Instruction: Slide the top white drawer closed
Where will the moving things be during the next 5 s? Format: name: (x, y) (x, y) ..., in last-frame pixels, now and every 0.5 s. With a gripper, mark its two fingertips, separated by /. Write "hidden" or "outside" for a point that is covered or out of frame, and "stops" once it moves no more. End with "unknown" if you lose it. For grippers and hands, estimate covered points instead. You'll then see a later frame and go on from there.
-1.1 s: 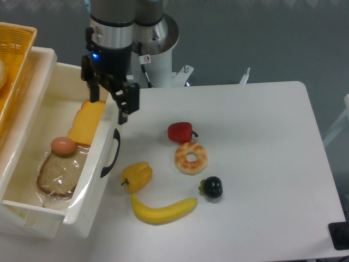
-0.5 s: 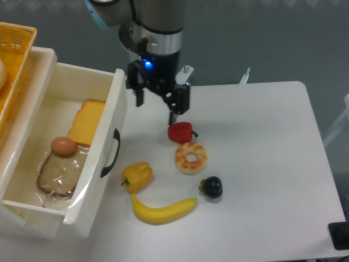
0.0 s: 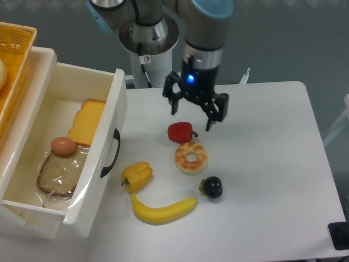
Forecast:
white drawer with black handle: (68, 151) (68, 151) (68, 151) (68, 151) (68, 151) (68, 151) (68, 151) (67, 150) (60, 148) (53, 146) (42, 144)
brown egg: (63, 146) (63, 146) (63, 146) (63, 146) (63, 146) (63, 146) (63, 146) (62, 146) (54, 145) (46, 143) (34, 140)
yellow toast slice: (88, 123) (88, 123) (88, 123) (88, 123) (88, 123) (88, 123) (88, 123) (87, 122) (79, 120) (71, 118) (58, 115)
wrapped brown bread slice: (62, 172) (62, 172) (62, 172) (62, 172) (62, 172) (62, 172) (62, 172) (61, 172) (53, 170) (45, 168) (32, 166)
gripper: (206, 127)/(174, 112) (233, 140)/(199, 131) (238, 148)/(204, 148) (220, 162)/(188, 160) (193, 175)/(162, 172) (174, 180)/(143, 176) (163, 180)/(133, 174) (153, 180)/(122, 173) (145, 178)/(114, 171) (138, 176)/(107, 167) (126, 174)/(94, 163)

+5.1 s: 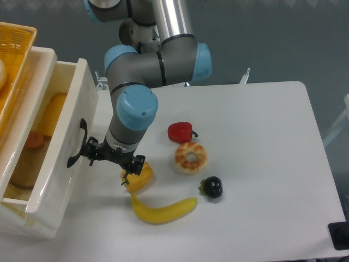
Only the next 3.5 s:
white drawer with black handle: (41, 144) (34, 142) (28, 141) (24, 140) stops
brown egg: (33, 140) (25, 138) hidden hidden hidden hidden hidden hidden
yellow toast slice: (56, 115) (47, 114) hidden hidden hidden hidden hidden hidden
wrapped brown bread slice: (31, 165) (22, 164) hidden hidden hidden hidden hidden hidden
gripper: (124, 174)/(93, 163) (116, 174)/(85, 162) (108, 173)/(77, 160) (103, 173)/(72, 159) (100, 173)/(70, 159) (114, 179)/(85, 162) (165, 180)/(137, 161) (197, 171)/(173, 148)

